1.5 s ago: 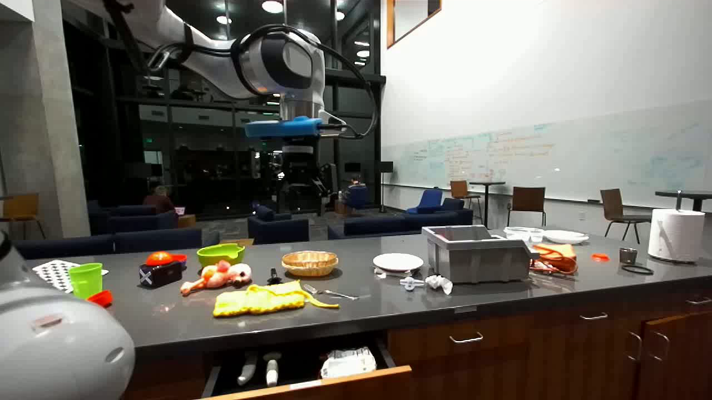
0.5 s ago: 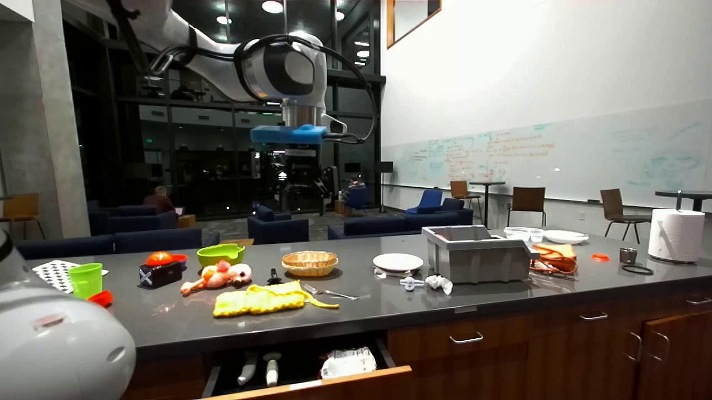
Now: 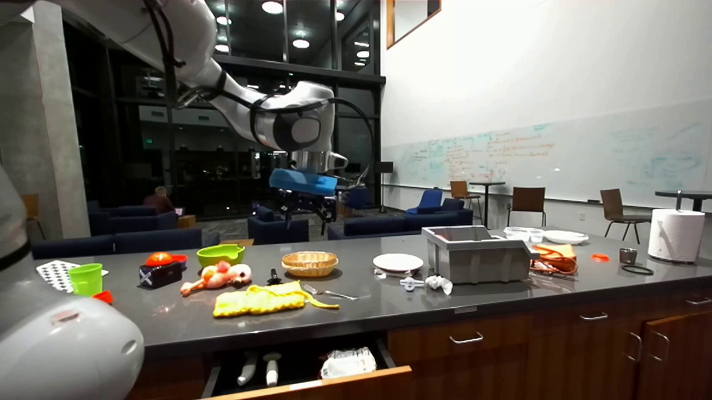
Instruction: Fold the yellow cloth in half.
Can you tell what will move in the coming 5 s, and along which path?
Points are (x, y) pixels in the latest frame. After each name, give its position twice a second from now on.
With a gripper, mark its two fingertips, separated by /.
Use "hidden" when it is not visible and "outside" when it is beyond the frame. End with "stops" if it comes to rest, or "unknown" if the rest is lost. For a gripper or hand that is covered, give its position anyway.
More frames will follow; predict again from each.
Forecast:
gripper: (322, 234)/(290, 228) (310, 263)/(279, 257) (293, 280)/(262, 275) (292, 278)/(262, 273) (292, 276)/(264, 270) (296, 290)/(269, 286) (303, 299)/(278, 295) (307, 286)/(282, 283) (307, 288)/(282, 288) (303, 302)/(277, 306) (299, 300)/(278, 306)

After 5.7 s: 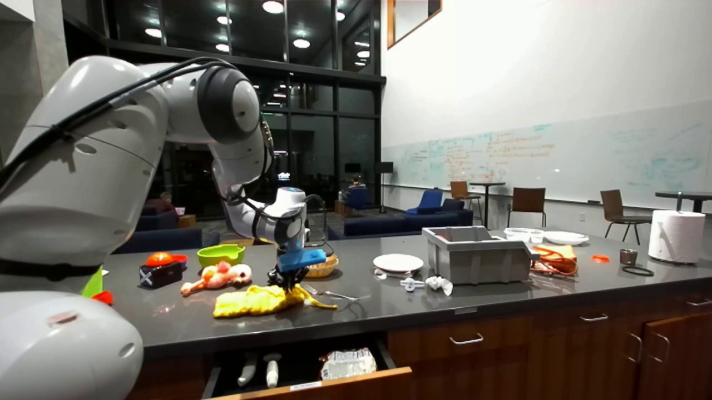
yellow cloth: (264, 299) (271, 298) (279, 298) (282, 299) (269, 304) (255, 310) (249, 312) (248, 311) (243, 310) (245, 308) (248, 306)
gripper: (289, 294)/(288, 295) (297, 287)/(295, 287) (317, 281)/(315, 281) (308, 273)/(306, 273) (270, 287)/(268, 288) (237, 302)/(235, 302) (232, 301)/(231, 301) (232, 308)/(230, 308) (223, 313)/(222, 313) (227, 308)/(219, 307) (235, 300)/(213, 300)

